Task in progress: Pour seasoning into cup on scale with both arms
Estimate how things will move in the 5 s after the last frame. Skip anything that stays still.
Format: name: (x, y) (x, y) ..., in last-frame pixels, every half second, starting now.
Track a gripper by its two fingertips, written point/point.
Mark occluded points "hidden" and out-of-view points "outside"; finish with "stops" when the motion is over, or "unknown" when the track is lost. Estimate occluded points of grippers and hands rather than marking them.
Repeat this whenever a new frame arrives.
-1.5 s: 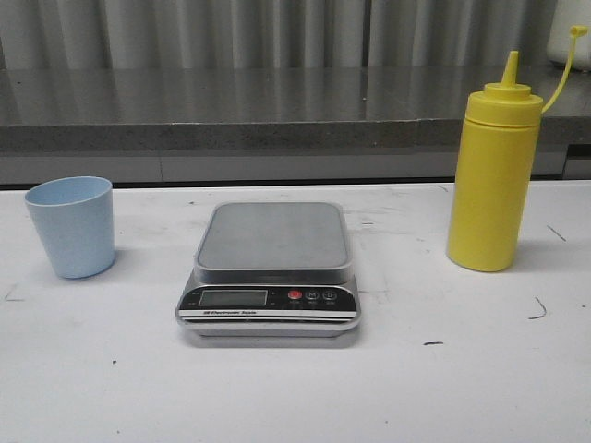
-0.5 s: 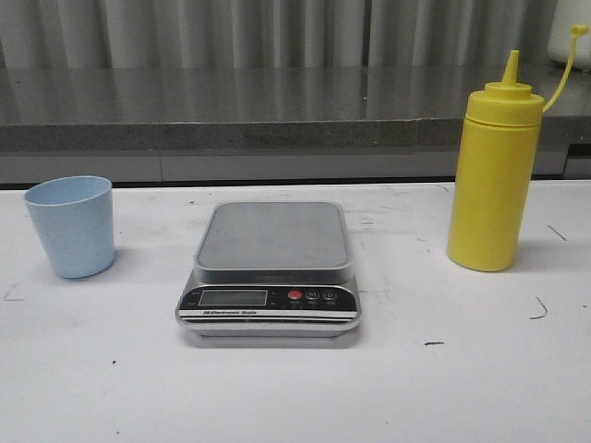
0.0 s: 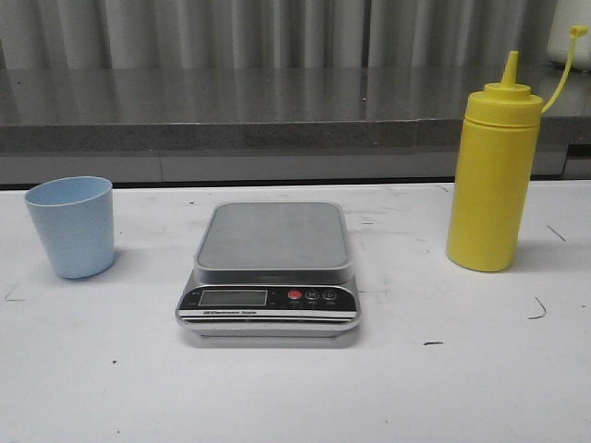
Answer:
light blue plastic cup: (73, 226) (73, 226) (73, 226) (73, 226) (73, 226) (73, 226) (73, 223) (129, 174) (238, 162) (267, 180) (266, 186)
robot's left gripper: outside outside outside outside outside/(21, 166) (9, 198)/(63, 200) (40, 209)/(52, 209) (82, 152)/(85, 152) (227, 148)/(229, 149) (239, 165)/(242, 165) (233, 165)/(245, 167)

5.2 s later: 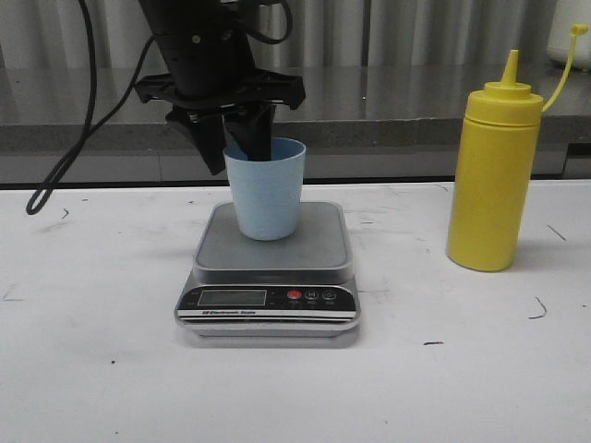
yellow squeeze bottle: (494, 173) (494, 173) (494, 173) (494, 173) (494, 173) (494, 173) (494, 173) (494, 173) (493, 171) (491, 168) (471, 145)
robot's left gripper: (226, 164)/(257, 167) (189, 28)/(227, 27) outside outside stops
robot's right gripper: outside outside outside outside outside outside (558, 213)/outside (500, 202)/(567, 195) (459, 184)/(519, 180) (448, 185)/(493, 186) (461, 160)/(505, 143)

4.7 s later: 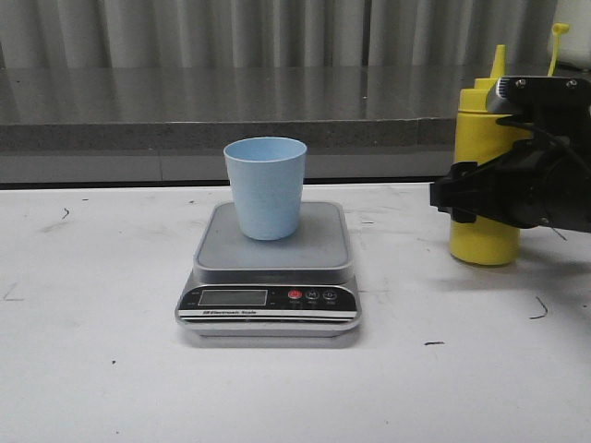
yellow squeeze bottle: (490, 167) (458, 130) (426, 92) (393, 55) (407, 61) (406, 40) (521, 9) (532, 74) (524, 119) (514, 140) (504, 161)
robot's right gripper: (449, 184)/(494, 184) (466, 144)/(502, 116) (441, 104)/(444, 57) (418, 82)/(400, 34) (433, 84)/(411, 39) (413, 78)/(424, 27) (485, 19)/outside (507, 118)/(551, 106) (482, 151)/(525, 145) (464, 174)/(503, 169) (457, 185)/(504, 179)

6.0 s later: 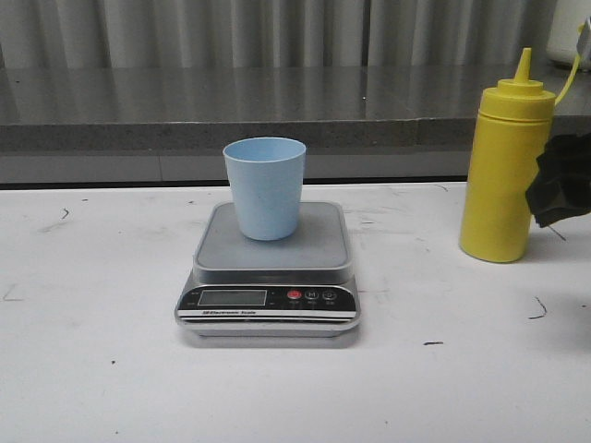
robot's right gripper: (549, 192)/outside outside outside stops

